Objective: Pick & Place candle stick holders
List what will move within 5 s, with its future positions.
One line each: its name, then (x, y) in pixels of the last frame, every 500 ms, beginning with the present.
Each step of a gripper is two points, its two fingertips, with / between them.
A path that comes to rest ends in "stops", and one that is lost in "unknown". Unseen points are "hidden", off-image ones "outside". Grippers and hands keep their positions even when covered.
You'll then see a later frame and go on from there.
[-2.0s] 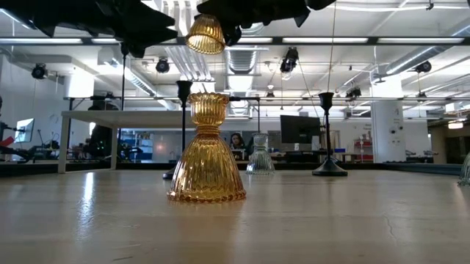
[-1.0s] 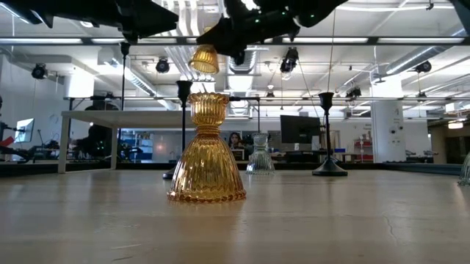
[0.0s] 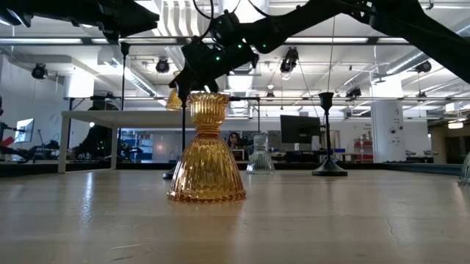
robot's left gripper: (157, 25)/(159, 19) (157, 25)/(159, 18) (157, 26)/(159, 19) (157, 28)/(159, 22) (157, 38)/(159, 32) (159, 52)/(164, 48) (165, 78)/(174, 76) (173, 95)/(186, 94) (181, 97)/(196, 96) (185, 95)/(191, 95) (172, 87)/(178, 86)
robot's right gripper: (171, 83)/(175, 86) (175, 89)/(179, 92) (173, 88)/(181, 95) (179, 79)/(187, 86) (204, 37)/(208, 46) (264, 14)/(264, 15) (300, 18)/(300, 19) (313, 18)/(312, 19) (313, 23)/(313, 23) stops

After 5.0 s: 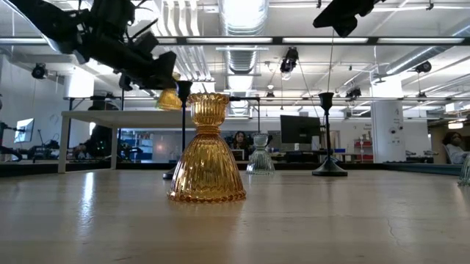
amber glass candle holder: (170, 91) (145, 82) (118, 88) (126, 91) (133, 93) (147, 96) (149, 99) stops
robot's left gripper: (172, 87)/(178, 86) (146, 79)/(152, 77) (121, 82)/(127, 82) (121, 81)/(127, 80) (135, 91)/(141, 90) (151, 95)/(157, 94) (149, 102)/(155, 101) (148, 103)/(155, 103) (147, 103)/(154, 103) (145, 104)/(159, 102) (148, 102)/(163, 100)
robot's right gripper: (314, 25)/(314, 25) (317, 30)/(317, 30) (315, 28)/(315, 28) (308, 18)/(308, 19) (299, 21)/(299, 21) (295, 29)/(295, 30) stops

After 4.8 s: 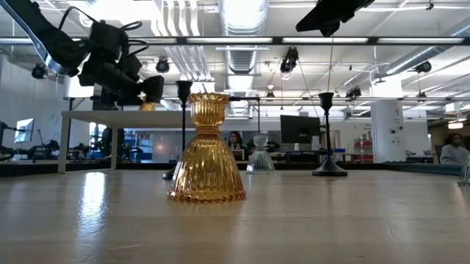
robot's left gripper: (145, 103)/(161, 101) (147, 96)/(162, 94) (138, 91)/(152, 87) (153, 62)/(159, 48) (161, 42)/(157, 22) (158, 17)/outside (162, 14)/outside outside stops
robot's right gripper: (297, 28)/(297, 29) (297, 29)/(297, 29) (297, 29)/(297, 29) (293, 28)/(293, 28) (295, 19)/(295, 20) outside/(343, 12) outside/(448, 28) outside outside outside outside

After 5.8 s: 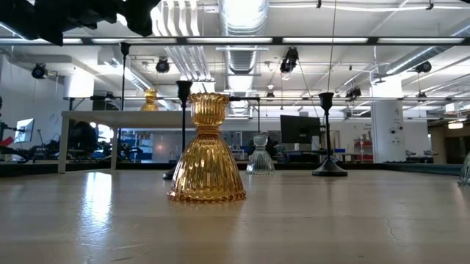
tall black metal candlestick: hidden (420, 81) (346, 49) (265, 31) (240, 34) (235, 35) (232, 35) (233, 35) (226, 41) (218, 56) (211, 73)
robot's left gripper: outside outside outside outside outside outside outside outside (246, 2)/(246, 1) (216, 34)/(217, 34) (216, 60)/(217, 60)
robot's right gripper: outside outside outside outside outside outside outside outside outside (307, 19)/(307, 25) (321, 44)/(321, 49)

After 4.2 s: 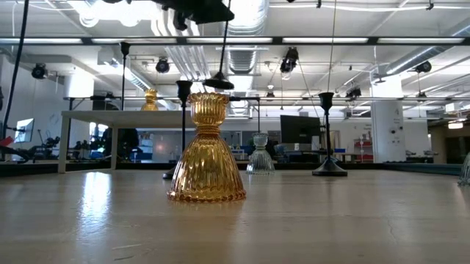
tall black metal candlestick: (222, 44) (215, 64) (209, 75) (205, 78) (197, 77) stops
robot's left gripper: (231, 18)/(232, 18) (211, 48)/(212, 48) (212, 66)/(213, 66) (205, 73)/(206, 73) (196, 72)/(197, 72) (201, 72)/(202, 72) (203, 72)/(204, 72) (199, 73)/(205, 72) (184, 64)/(195, 63) (177, 46)/(187, 43) (167, 20)/(166, 11)
robot's right gripper: outside/(290, 1) (313, 32)/(314, 37) (326, 52)/(325, 56) (328, 59)/(327, 62) (329, 61)/(328, 64) (325, 57)/(325, 60) (325, 56)/(325, 60) (325, 56)/(325, 60) stops

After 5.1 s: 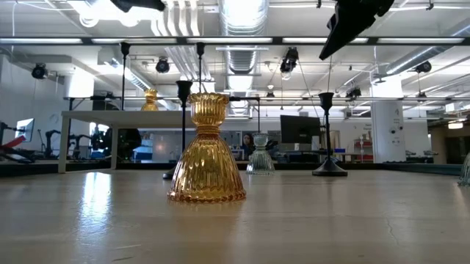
amber glass candle holder: (207, 147) (207, 147) (207, 147) (207, 147) (207, 147) (209, 148) (212, 148) (206, 143) (190, 85) (171, 45) (174, 79)
robot's left gripper: (163, 10)/outside (158, 44)/(144, 32) (161, 89)/(144, 76) (183, 141)/(163, 128) (215, 130)/(193, 114) (229, 143)/(208, 126) (242, 155)/(227, 146) (242, 141)/(236, 136) (216, 63)/(215, 57) (172, 46)/(181, 45) (178, 81)/(186, 80)
robot's right gripper: (323, 56)/(321, 59) (319, 53)/(317, 56) (318, 53)/(317, 56) (317, 51)/(315, 55) (303, 40)/(302, 44) (304, 12)/(304, 17) (345, 16)/(345, 22) (362, 8)/(361, 14) stops

